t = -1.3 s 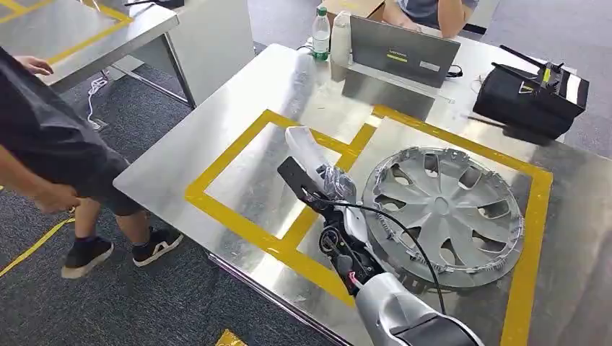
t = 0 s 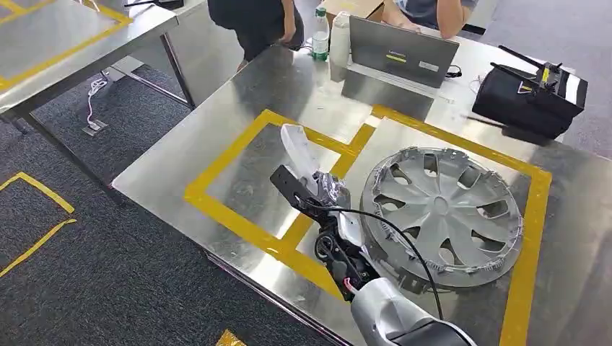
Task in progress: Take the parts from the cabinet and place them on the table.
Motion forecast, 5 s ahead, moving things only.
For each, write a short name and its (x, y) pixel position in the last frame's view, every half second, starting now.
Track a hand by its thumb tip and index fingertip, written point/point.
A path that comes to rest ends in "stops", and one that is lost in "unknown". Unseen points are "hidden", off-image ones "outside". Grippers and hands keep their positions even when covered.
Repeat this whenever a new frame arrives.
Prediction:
white plastic part: (301, 161) (299, 162) (289, 167) (288, 168) (288, 168) (289, 167) (288, 167) (288, 167) (276, 165) (268, 156) (282, 138)
right robot hand: (297, 182)/(318, 173) (297, 184)/(321, 166) (297, 183)/(322, 168) (297, 139)/(317, 110) (336, 84)/(358, 48) (365, 49)/(389, 10) outside outside outside outside outside

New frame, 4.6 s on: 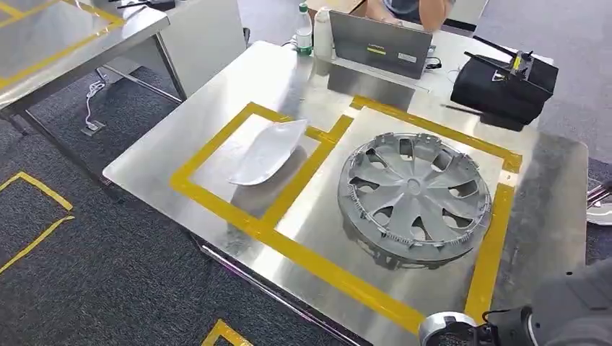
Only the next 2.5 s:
white plastic part: (269, 153) (286, 135) (282, 115) (295, 93) (289, 76) (302, 67)

